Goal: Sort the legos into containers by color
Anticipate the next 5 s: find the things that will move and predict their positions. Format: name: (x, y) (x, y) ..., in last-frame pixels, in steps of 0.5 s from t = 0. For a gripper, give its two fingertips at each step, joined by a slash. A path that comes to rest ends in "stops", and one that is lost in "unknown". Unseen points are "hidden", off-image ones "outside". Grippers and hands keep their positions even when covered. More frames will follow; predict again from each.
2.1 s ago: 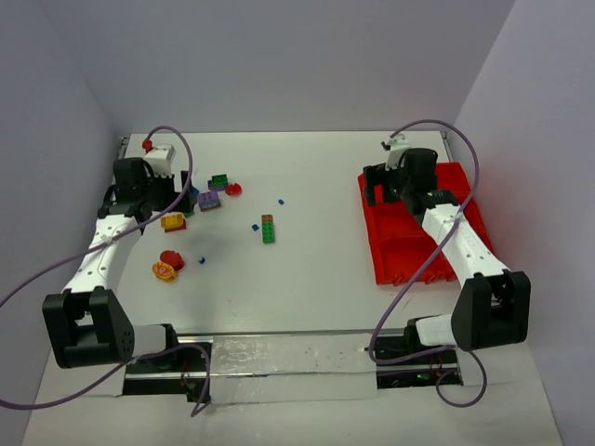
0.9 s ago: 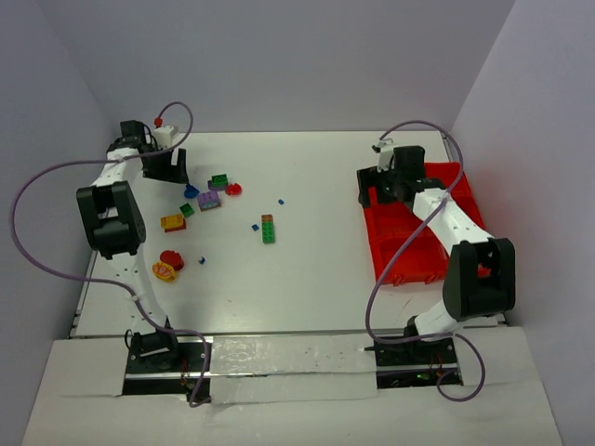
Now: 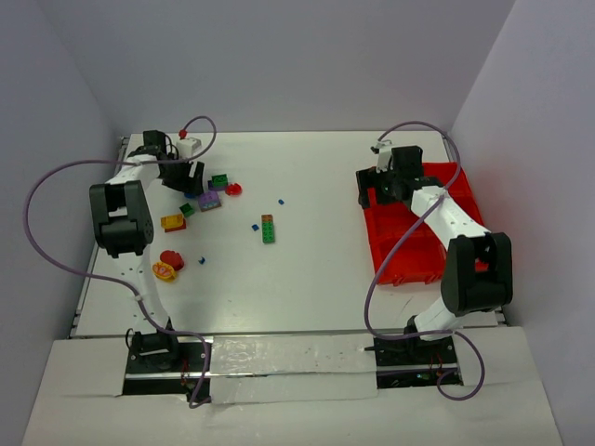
large blue lego piece: (191, 191) (190, 193) (196, 183) (216, 176) (249, 208) (255, 224) (259, 228) (263, 233) (286, 225) (345, 193) (420, 173)
robot's left gripper: (185, 188)/(203, 194) (187, 189)/(199, 194) (191, 183)/(203, 187) (221, 166)/(227, 169) (254, 208)/(251, 212) (262, 224)/(258, 228) (269, 233)/(265, 237) (269, 235)/(265, 239) (267, 224)/(260, 233) (234, 174)/(244, 181) (193, 156)/(224, 157)
robot's right gripper: (360, 201)/(386, 194) (360, 199)/(387, 192) (354, 190)/(381, 182) (321, 180)/(345, 164) (293, 201)/(299, 171) (270, 233)/(264, 201) (264, 249)/(257, 225) (265, 245)/(261, 233) (266, 243)/(263, 234) (324, 211)/(326, 203) (429, 176)/(437, 174)

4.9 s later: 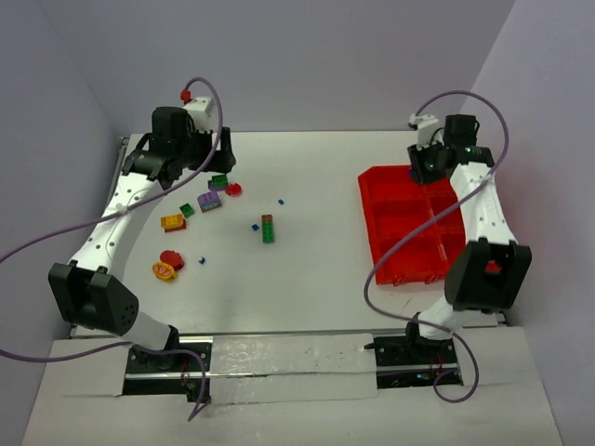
large blue lego piece: (414, 174) (447, 172) (437, 185) (439, 187) (439, 187) (439, 187) hidden (439, 187) stops
tiny blue lego piece: (202, 260) (202, 260) (202, 260) (202, 260) hidden hidden hidden (249, 205) stops
robot's left gripper: (204, 156)/(234, 160) (181, 160)/(214, 161) (189, 197)/(217, 206) (193, 238)/(208, 250) (197, 253)/(209, 262) (203, 259)/(206, 261) (229, 216)/(230, 216) (249, 202)/(249, 202) stops
robot's right gripper: (413, 178)/(420, 175) (443, 173)/(451, 172) (437, 179)/(454, 177) (426, 180)/(453, 176) (391, 160)/(420, 152) (374, 162)/(402, 151) (329, 184)/(349, 160) (276, 207)/(284, 178) (263, 214)/(268, 189) (248, 226)/(250, 201) (247, 211)/(248, 204)

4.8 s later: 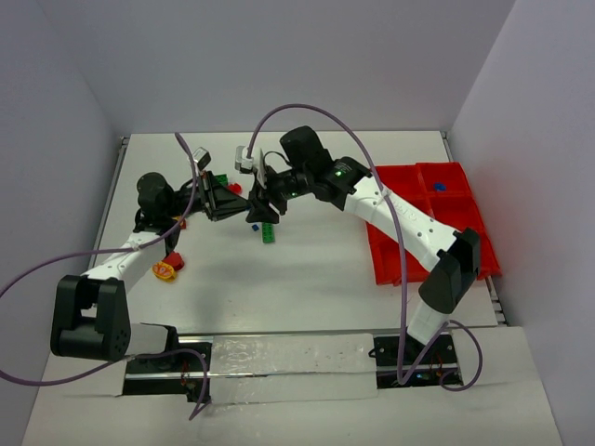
robot's left gripper: (252, 203)/(252, 203) (252, 206)/(251, 199) (235, 199)/(241, 187) (208, 188)/(236, 190) (203, 187)/(231, 189) (203, 188)/(232, 190) (188, 186)/(215, 183) (190, 186)/(216, 183) (190, 185)/(216, 183) (191, 186)/(216, 186) (218, 218)/(237, 229)
robot's right gripper: (246, 220)/(247, 202) (248, 209)/(249, 203) (277, 208)/(278, 203) (432, 172)/(437, 171) (439, 184)/(444, 183) (429, 169)/(447, 165) (298, 187)/(309, 179) (281, 206)/(292, 199) (275, 206)/(286, 199) (281, 203)/(282, 202) (320, 170)/(322, 169)

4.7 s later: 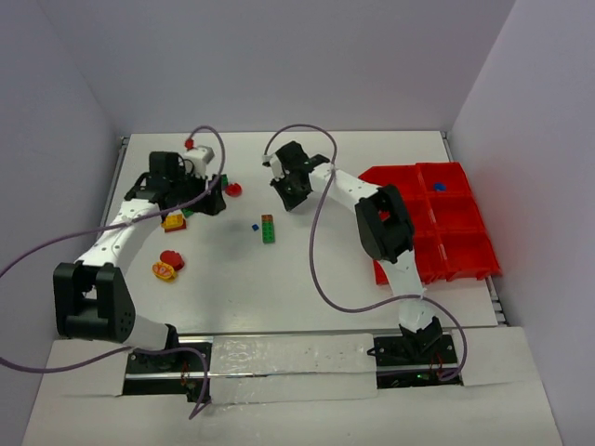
tiny blue lego piece: (255, 227) (255, 227) (255, 227) (255, 227) (255, 227) (255, 227) hidden hidden hidden hidden (271, 238)
robot's left gripper: (203, 199)/(226, 206) (230, 225)/(246, 236) (232, 227)/(249, 239) (231, 230)/(247, 240) (243, 221)/(255, 230) (254, 219)/(261, 224) (252, 221)/(261, 229) (251, 224)/(258, 229) (253, 226)/(255, 227) (270, 217)/(271, 218) (269, 239)/(268, 240)
robot's right gripper: (288, 207)/(290, 206) (409, 143)/(411, 143) (445, 172)/(447, 172) (435, 179)/(449, 178) (425, 179)/(453, 177) (420, 163)/(448, 161) (419, 164)/(447, 162) (418, 164)/(446, 162) (405, 169)/(432, 165) (336, 179)/(352, 160) (310, 214)/(309, 191)

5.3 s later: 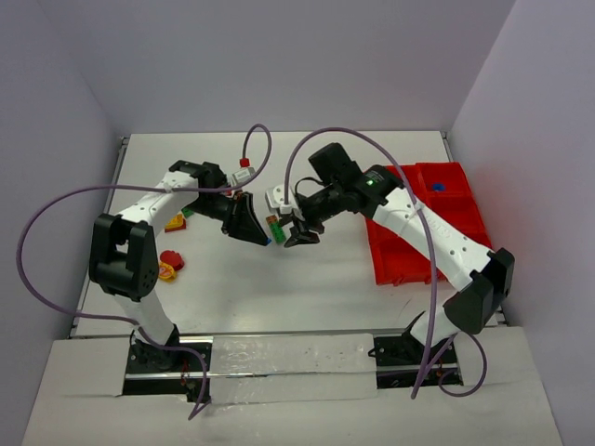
tiny blue lego piece: (269, 241) (266, 245) (268, 246) hidden hidden hidden hidden hidden hidden (433, 182) (433, 182)
robot's left gripper: (268, 241)/(267, 242) (267, 245)/(266, 246) (267, 246)/(266, 247) (267, 248)/(266, 249) (260, 225)/(254, 234) (236, 186)/(251, 194) (207, 174)/(236, 179) (189, 183)/(219, 185) (181, 193)/(210, 193) (177, 196)/(206, 196) (177, 198)/(207, 197)
robot's right gripper: (284, 245)/(278, 226) (277, 249)/(271, 232) (271, 256)/(266, 242) (265, 248)/(265, 248) (273, 245)/(273, 245) (375, 185)/(375, 185) (445, 178)/(445, 178) (436, 175)/(455, 172) (366, 162)/(390, 151) (289, 227)/(304, 216) (272, 228)/(291, 216)

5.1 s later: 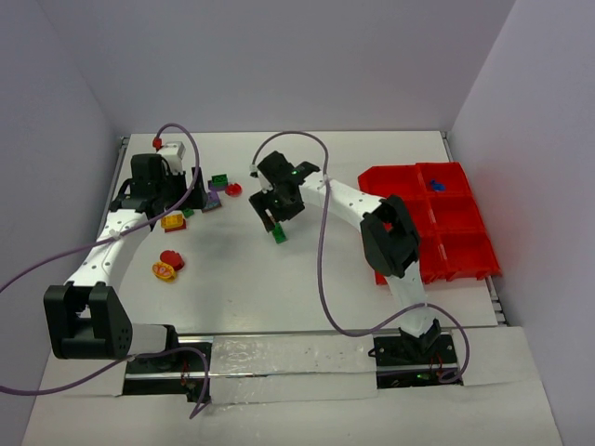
long green lego brick: (278, 232) (280, 232) (284, 238) (266, 229) (263, 226) (264, 225) (266, 223) (286, 204) hidden (452, 187) (450, 202)
orange-brown lego plate: (274, 225) hidden (276, 232) (258, 225) (255, 222) (256, 222) (257, 222) (249, 217) (243, 209) stops
robot's left gripper: (177, 198)/(207, 197) (178, 198)/(207, 197) (200, 203)/(224, 202) (230, 208)/(243, 201) (246, 212)/(255, 206) (252, 214)/(258, 210) (255, 214)/(257, 213) (246, 212)/(248, 212) (238, 201)/(240, 201) stops
robot's right gripper: (268, 231)/(287, 219) (276, 237)/(286, 231) (282, 243)/(290, 238) (267, 231)/(274, 224) (267, 235)/(273, 228) (267, 234)/(273, 226) (269, 233)/(275, 226) (275, 213)/(282, 205) (415, 179)/(426, 176) (447, 182)/(458, 180) (445, 211)/(455, 209)

